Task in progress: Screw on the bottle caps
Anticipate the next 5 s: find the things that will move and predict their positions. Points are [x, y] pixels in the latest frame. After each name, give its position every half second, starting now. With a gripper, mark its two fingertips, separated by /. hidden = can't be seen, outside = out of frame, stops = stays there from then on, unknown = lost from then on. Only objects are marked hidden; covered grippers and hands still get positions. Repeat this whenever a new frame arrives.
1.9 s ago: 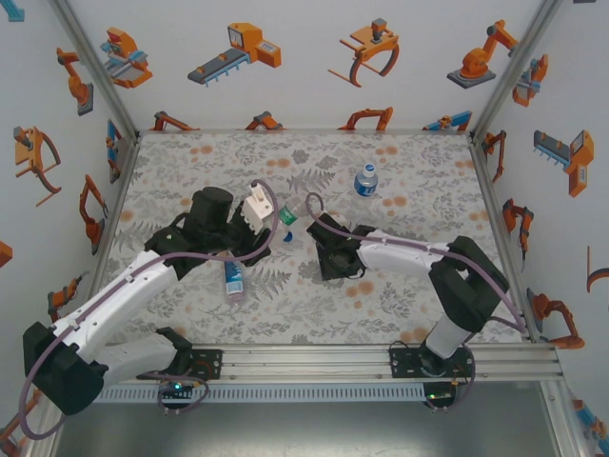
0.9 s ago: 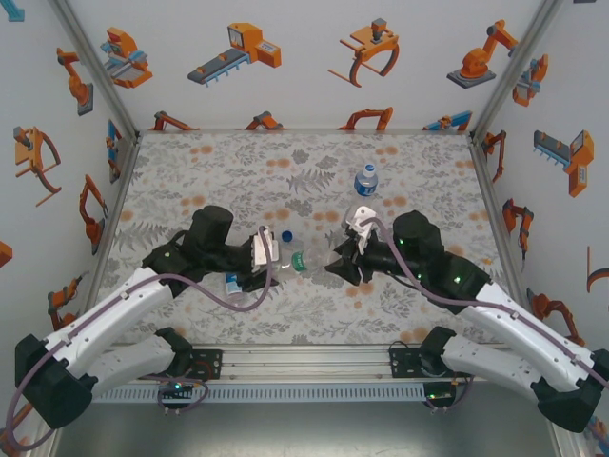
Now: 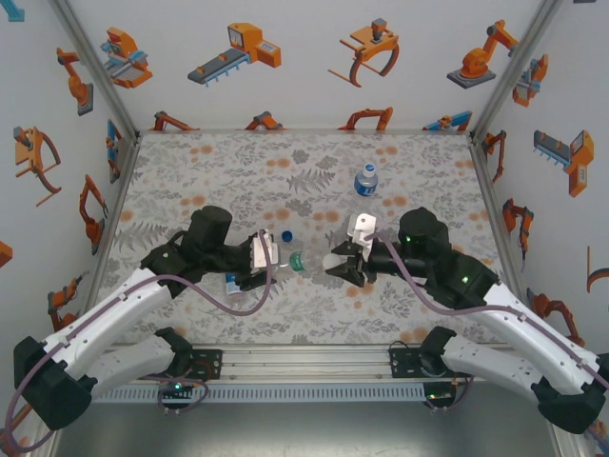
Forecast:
white bottle cap: [331, 261] [338, 257] [325, 251] [319, 252] [319, 255] [319, 257] [318, 260] [319, 261] [319, 262] stops
robot's right gripper: [322, 263]/[326, 246] [328, 258]/[333, 241] [314, 246]/[319, 229] [315, 252]/[319, 236] [314, 256]/[319, 240] [311, 258]/[315, 242] [309, 260]/[313, 244] [309, 263]/[311, 246] [309, 266]/[310, 248] [306, 267]/[306, 250] [304, 269]/[305, 252]

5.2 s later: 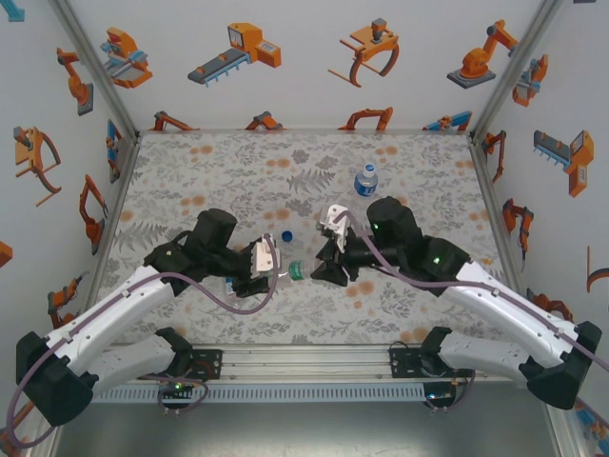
clear bottle with green label: [276, 272] [274, 272] [273, 271] [277, 268] [277, 268] [277, 268] [276, 268] [276, 268] [277, 266] [278, 263] [279, 258]
robot's left gripper: [281, 264]/[281, 285] [278, 263]/[278, 283] [278, 262]/[278, 283] [283, 259]/[283, 281] [283, 260]/[283, 281] [283, 260]/[283, 281] [282, 262]/[282, 283] [280, 261]/[280, 282] [283, 258]/[283, 279] [283, 258]/[284, 278] [280, 249]/[283, 269]
robot's right gripper: [304, 264]/[308, 249] [311, 245]/[319, 246] [316, 242]/[325, 256] [328, 225]/[343, 219] [315, 264]/[317, 237] [310, 271]/[310, 249] [308, 261]/[310, 246] [316, 236]/[324, 240] [324, 223]/[337, 225] [308, 239]/[321, 227] [298, 232]/[308, 235]

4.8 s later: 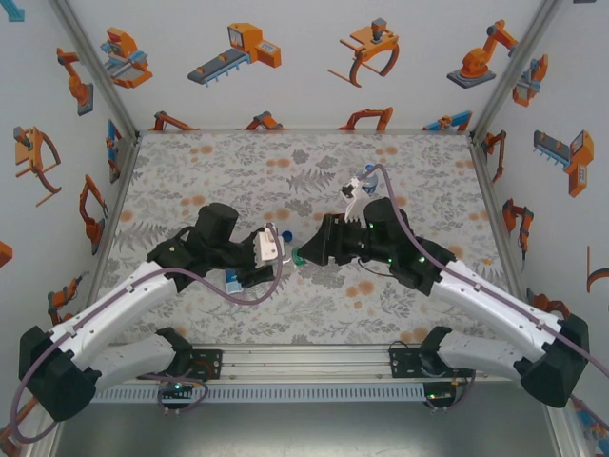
clear bottle with green label: [279, 260] [280, 256] [291, 245] [314, 223] [330, 201] [340, 188] stops
robot's left gripper: [282, 252]/[284, 272] [280, 249]/[283, 268] [274, 229]/[284, 266] [234, 196]/[264, 215] [233, 200]/[264, 214] [240, 209]/[270, 224] [244, 208]/[275, 223] [243, 228]/[277, 235] [219, 259]/[255, 259] [218, 274]/[246, 273] [226, 273]/[246, 272]
robot's right gripper: [303, 233]/[316, 232] [298, 231]/[308, 235] [310, 216]/[321, 219] [327, 185]/[341, 185] [332, 161]/[346, 159] [331, 159]/[348, 155] [329, 152]/[350, 147] [343, 158]/[366, 156] [352, 191]/[374, 191] [355, 207]/[377, 207] [354, 207]/[375, 207]

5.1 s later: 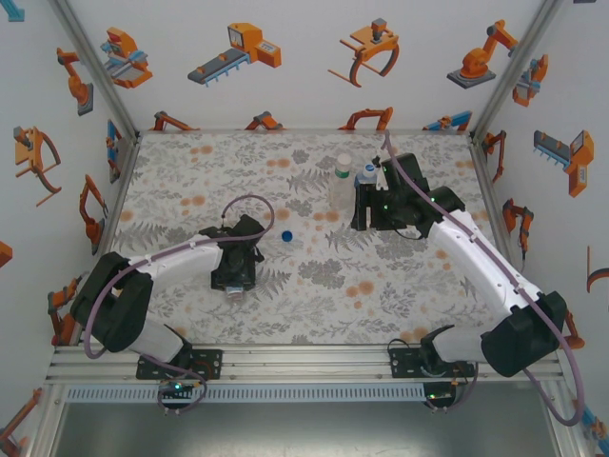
clear bottle with blue label: [233, 276] [234, 269] [253, 235] [247, 233] [242, 230] [236, 228] [235, 227] [236, 227] [242, 231] [253, 237] [262, 240]
robot's left gripper: [227, 273]/[246, 272] [232, 261]/[248, 262] [256, 228]/[268, 238] [255, 224]/[264, 239] [239, 213]/[251, 228] [236, 211]/[248, 225] [236, 211]/[249, 225] [237, 212]/[250, 226] [246, 216]/[257, 230] [269, 226]/[274, 244] [282, 226]/[286, 245]
robot's right gripper: [354, 207]/[375, 207] [353, 207]/[374, 208] [343, 209]/[364, 208] [307, 223]/[326, 218] [281, 216]/[296, 212] [275, 220]/[287, 216] [275, 225]/[285, 221] [275, 227]/[285, 223] [288, 231]/[298, 228] [329, 259]/[339, 257] [329, 284]/[340, 281]

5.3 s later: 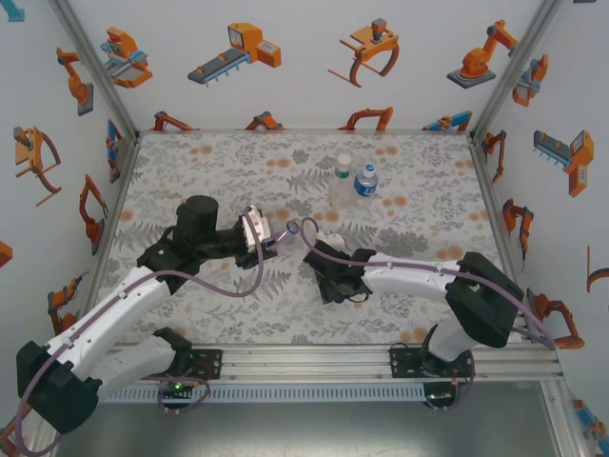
blue bottle cap: [339, 298] [339, 298] [339, 298] [339, 298] [340, 298] hidden hidden hidden [322, 291] stops
robot's right gripper: [323, 282]/[338, 278] [324, 281]/[338, 278] [323, 282]/[338, 279] [324, 283]/[338, 280] [325, 281]/[341, 278] [326, 282]/[341, 279] [326, 283]/[341, 280] [330, 282]/[336, 282] [317, 275]/[322, 276] [329, 269]/[337, 274] [330, 265]/[343, 267]

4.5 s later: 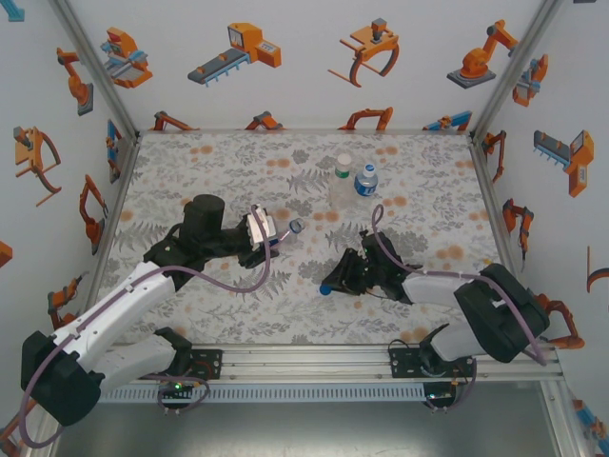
clear bottle with blue label: [270, 242] [271, 242] [271, 241] [271, 241] [271, 241] [272, 241] [274, 246] [278, 256] [278, 267] [278, 270] [277, 272]
blue bottle cap: [325, 289] [326, 290] [327, 290] [327, 290] [326, 290] [325, 290] hidden hidden [328, 266] [321, 267] [317, 271]
robot's left gripper: [281, 230]/[285, 248] [280, 228]/[285, 246] [281, 228]/[285, 246] [281, 229]/[286, 246] [281, 228]/[285, 246] [280, 229]/[285, 246] [284, 233]/[287, 251] [293, 249]/[294, 268] [295, 260]/[294, 279] [297, 264]/[294, 283] [295, 267]/[292, 286]
robot's right gripper: [329, 269]/[337, 274] [329, 265]/[343, 267] [316, 273]/[330, 270] [316, 275]/[329, 273] [314, 276]/[326, 273] [315, 276]/[326, 274] [317, 265]/[327, 262] [326, 249]/[335, 240] [317, 267]/[321, 253] [310, 266]/[313, 252] [308, 272]/[309, 258]

